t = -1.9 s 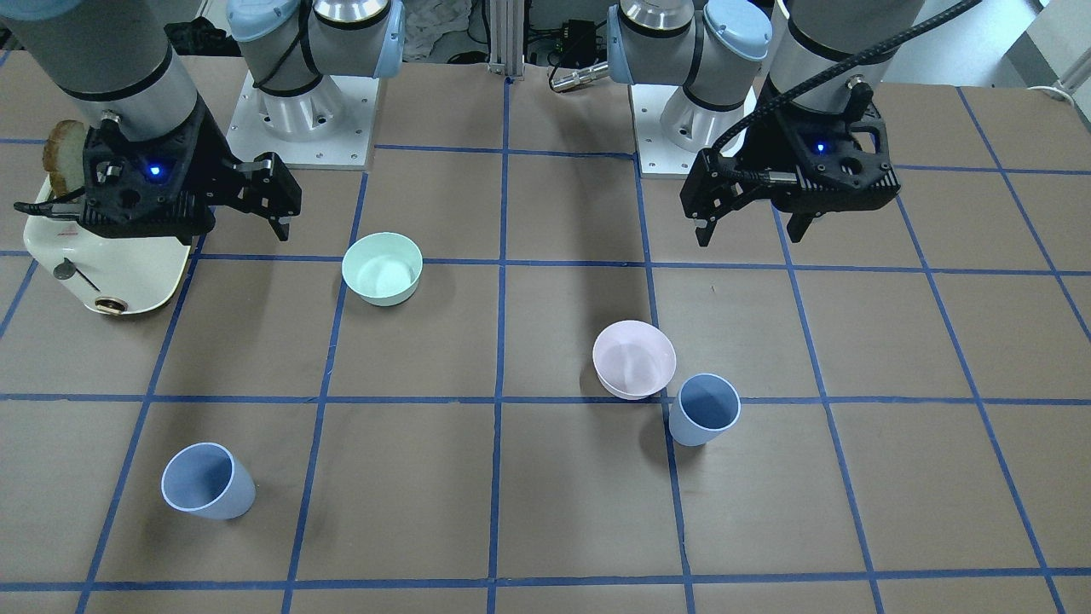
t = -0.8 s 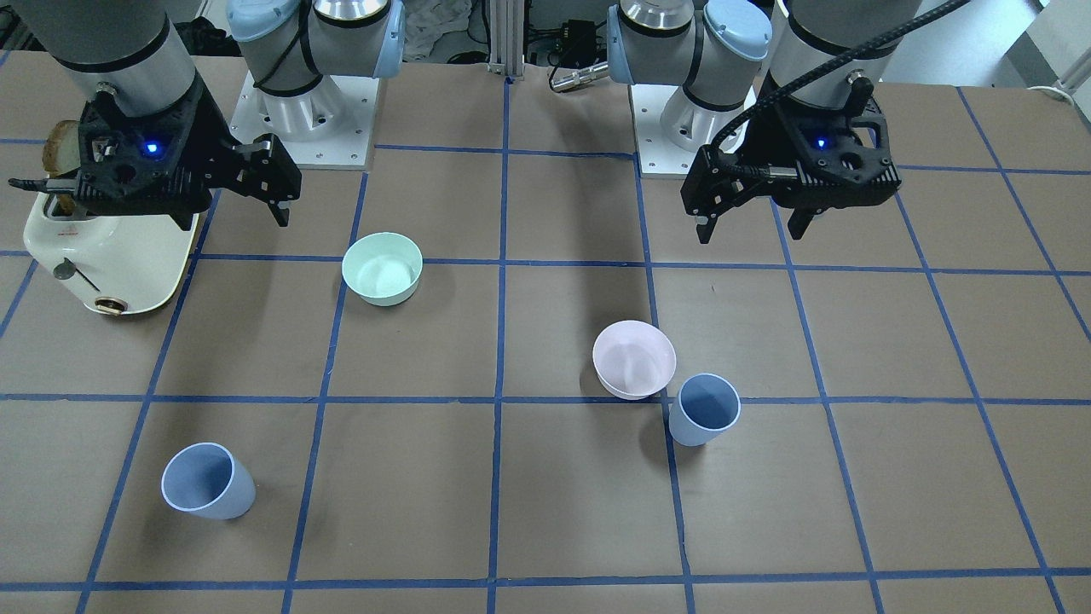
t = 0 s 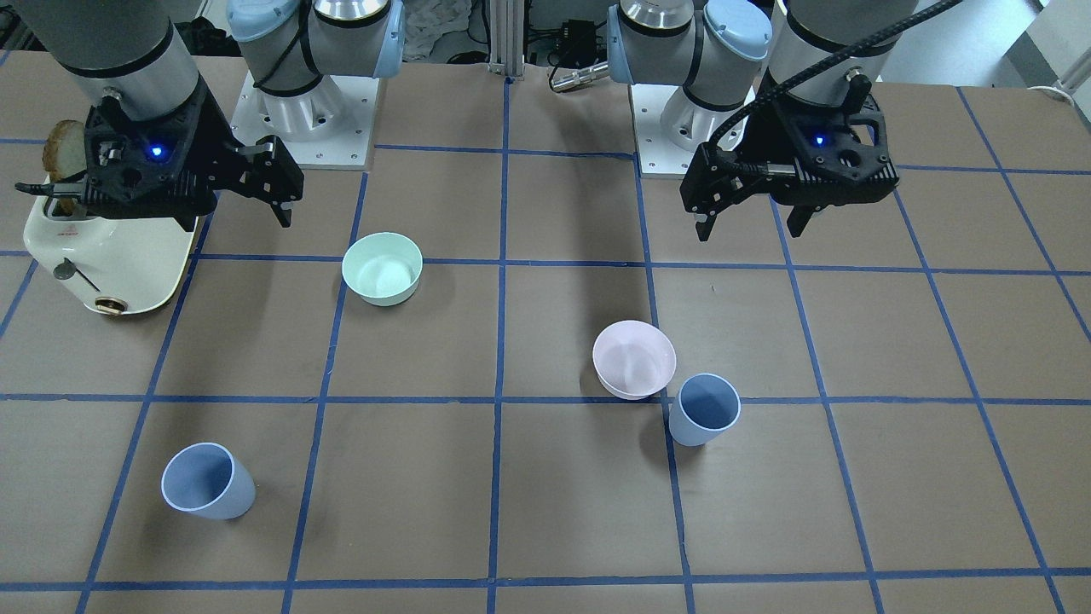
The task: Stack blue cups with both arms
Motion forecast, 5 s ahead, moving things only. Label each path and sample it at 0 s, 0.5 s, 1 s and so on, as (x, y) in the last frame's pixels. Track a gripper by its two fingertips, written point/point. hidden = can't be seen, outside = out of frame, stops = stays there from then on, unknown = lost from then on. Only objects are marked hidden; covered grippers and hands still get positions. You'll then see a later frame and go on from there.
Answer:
blue cup: (208, 481) (208, 481) (208, 481) (208, 481) (208, 481) (208, 481) (208, 481) (208, 481) (208, 481) (222, 466) (209, 438)
blue cup: (702, 409) (702, 409) (702, 409) (702, 409) (702, 409) (702, 409) (690, 417) (669, 420) (558, 388) (508, 355) (498, 350)
robot's left gripper: (786, 233)/(703, 237) (786, 233)/(703, 237) (786, 237)/(703, 240) (767, 339)/(688, 341) (728, 416)/(662, 418) (700, 408)/(656, 409) (684, 417)/(681, 417) (648, 423)/(645, 423) (527, 380)/(524, 380) (479, 346)/(476, 346) (478, 347)/(474, 348)
robot's right gripper: (286, 223)/(198, 226) (286, 224)/(199, 228) (277, 245)/(189, 248) (208, 350)/(117, 349) (150, 467)/(54, 475) (152, 511)/(61, 521) (187, 482)/(106, 491) (209, 464)/(136, 473) (224, 469)/(177, 476) (209, 471)/(202, 472) (186, 447)/(183, 448)

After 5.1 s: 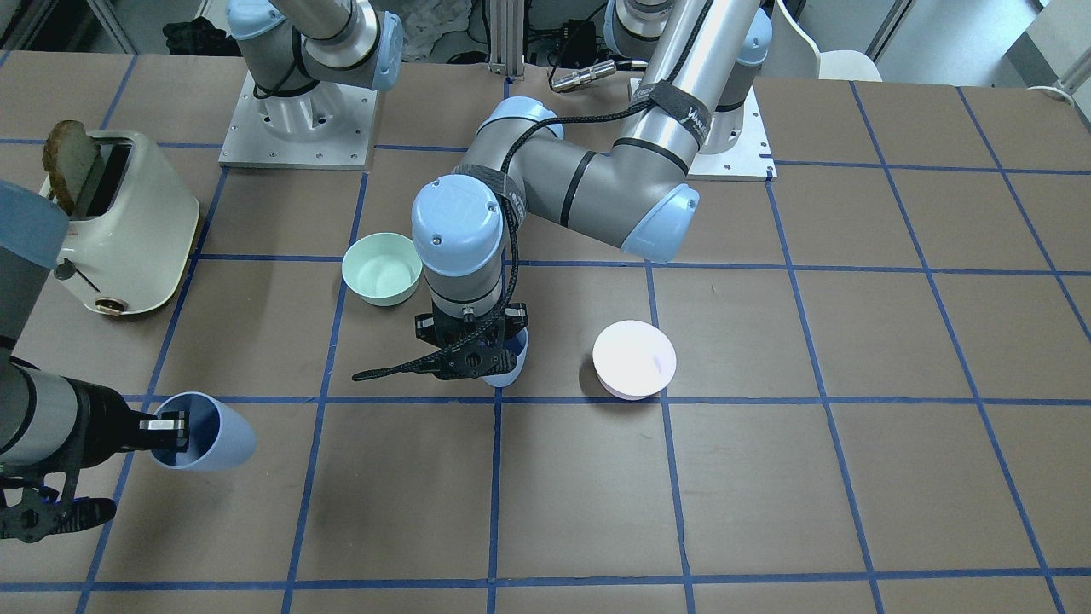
blue cup: (205, 432) (289, 382) (374, 332) (458, 282) (494, 296) (499, 308) (499, 320) stops
robot's left gripper: (483, 345)/(469, 347) (525, 313)/(458, 323) (669, 230)/(587, 236) (775, 244)/(695, 247) (784, 263)/(702, 266) stops
robot's right gripper: (186, 439)/(183, 440) (197, 399)/(193, 400) (296, 332)/(293, 332) (425, 287)/(421, 287) (468, 301)/(465, 301) (472, 307)/(469, 307) (472, 309)/(469, 309) (479, 315)/(461, 316) (473, 320)/(433, 321) (437, 279)/(363, 281) (372, 251)/(294, 256)

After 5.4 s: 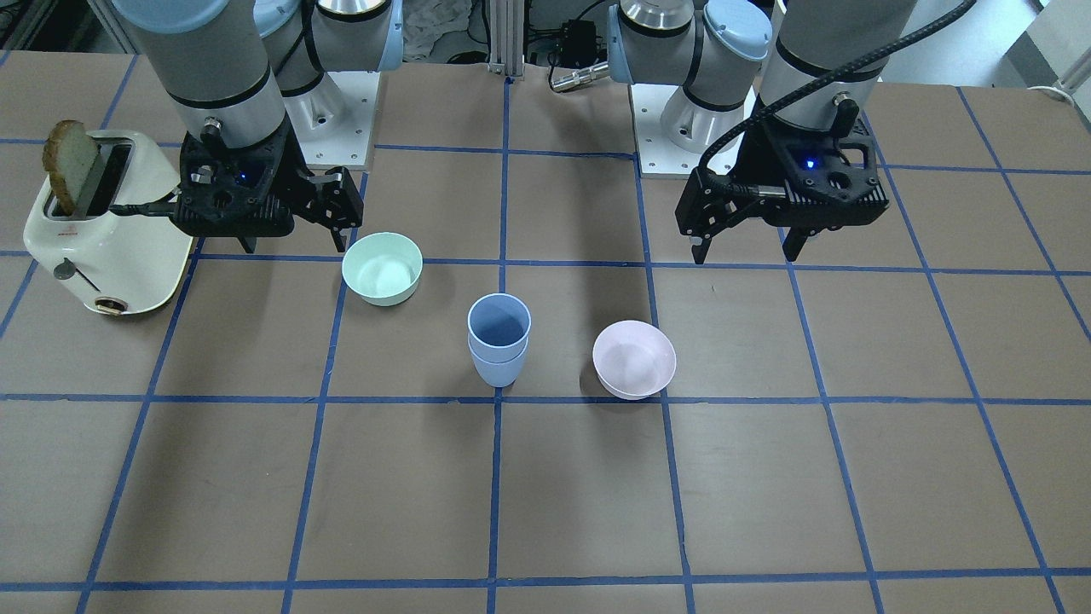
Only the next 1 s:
robot's right gripper: (340, 248)/(258, 248) (311, 236)/(226, 236) (302, 225)/(214, 224)

